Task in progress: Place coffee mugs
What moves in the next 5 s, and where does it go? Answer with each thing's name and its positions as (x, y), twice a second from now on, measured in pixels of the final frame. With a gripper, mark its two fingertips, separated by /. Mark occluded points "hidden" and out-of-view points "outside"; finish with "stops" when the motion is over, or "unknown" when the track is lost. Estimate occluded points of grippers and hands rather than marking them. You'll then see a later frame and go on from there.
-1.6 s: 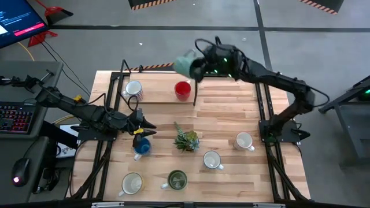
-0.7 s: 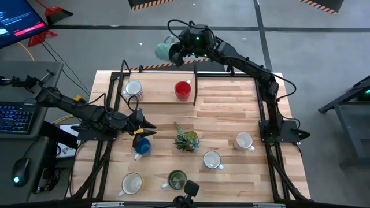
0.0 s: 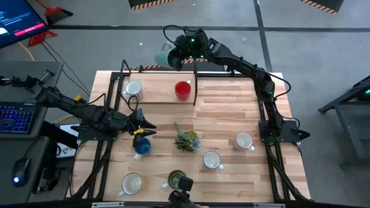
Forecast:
teal green mug: (166, 58) (166, 70) (167, 83) (167, 95) (170, 107) (171, 114) (171, 118) (170, 123) stops
robot's right gripper: (169, 52)/(169, 52) (169, 58)/(169, 58) (165, 74)/(165, 74) (168, 90)/(168, 90) (171, 100)/(171, 100) (169, 110)/(169, 110) (171, 108)/(171, 108) (170, 115)/(170, 115) (170, 119)/(170, 119) (168, 118)/(168, 118) (167, 120)/(167, 120)

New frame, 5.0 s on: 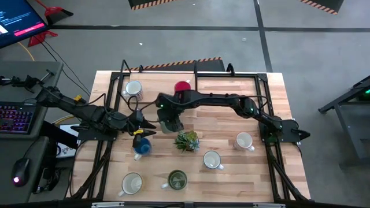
robot's left gripper: (156, 128)/(156, 132) (156, 128)/(156, 132) (156, 128)/(156, 132) (153, 139)/(152, 143) (136, 139)/(133, 144) stops
robot's right gripper: (167, 120)/(167, 120) (165, 125)/(165, 125) (165, 125)/(165, 125) (166, 124)/(166, 124) (165, 123)/(165, 123) (166, 125)/(166, 125) (169, 125)/(169, 125) (168, 124)/(167, 121) (176, 127)/(174, 123) (204, 121)/(203, 116) (226, 120)/(226, 116)

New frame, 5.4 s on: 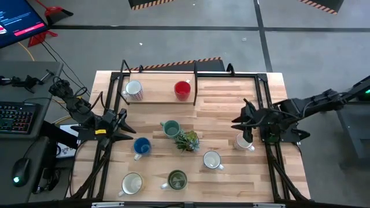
white mug with blue interior: (142, 147) (142, 147) (142, 147) (142, 147) (142, 147) (142, 147) (142, 147) (142, 147) (143, 146) (148, 139) (147, 117)
robot's left gripper: (136, 134)/(133, 138) (137, 129)/(136, 133) (146, 105)/(148, 108) (147, 113)/(148, 118) (143, 127)/(143, 131) (143, 131)/(143, 135) (141, 137)/(141, 141) (142, 138)/(142, 142) (145, 137)/(146, 138) (147, 131)/(147, 131) (147, 107)/(147, 107)
robot's right gripper: (231, 126)/(232, 122) (225, 126)/(226, 123) (226, 115)/(227, 112) (227, 113)/(228, 110) stops

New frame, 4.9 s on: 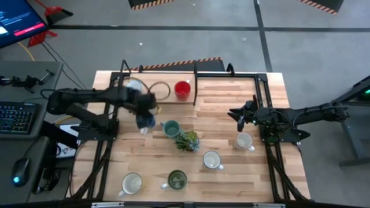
white mug with blue interior: (147, 122) (152, 100) (157, 85) (156, 79) (156, 78) (159, 76) (160, 75) (158, 77) (157, 79) stops
robot's left gripper: (146, 112)/(146, 112) (150, 93)/(150, 93) (152, 78)/(152, 78) (149, 77)/(149, 77) (149, 78)/(149, 78) (151, 74)/(152, 74) (154, 74)/(154, 74) (152, 74)/(152, 74) (150, 78)/(150, 78) stops

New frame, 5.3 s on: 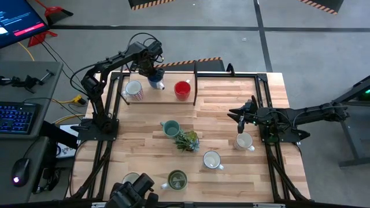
robot's left gripper: (148, 77)/(151, 78) (148, 77)/(151, 77) (147, 76)/(150, 77) (148, 74)/(150, 75) (148, 67)/(151, 68) (146, 71)/(148, 73) (151, 86)/(152, 89) (145, 112)/(145, 115) (136, 128)/(136, 131) (133, 127)/(134, 129) (134, 126)/(134, 129)
robot's right gripper: (227, 114)/(229, 111) (227, 114)/(228, 111) (227, 114)/(228, 111) (227, 114)/(228, 111) (227, 114)/(228, 111) (227, 114)/(228, 111) (227, 115)/(228, 112) (227, 115)/(228, 112) (226, 113)/(227, 110) (242, 125)/(243, 123) (244, 131)/(246, 127)

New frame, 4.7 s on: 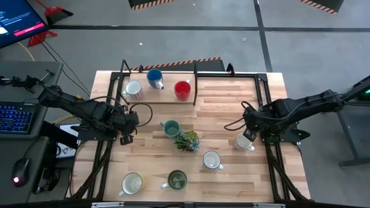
plain white mug: (243, 142) (243, 142) (243, 142) (243, 142) (243, 142) (243, 142) (243, 142) (237, 141) (226, 133) (214, 122) (206, 113)
robot's right gripper: (247, 128)/(248, 126) (243, 133)/(247, 127) (243, 133)/(246, 126) (241, 134)/(243, 127) (238, 136)/(239, 129) (238, 137)/(239, 130) (239, 139)/(239, 133) (238, 136)/(238, 136) (225, 131)/(225, 131) (218, 121)/(218, 121) (208, 112)/(208, 112)

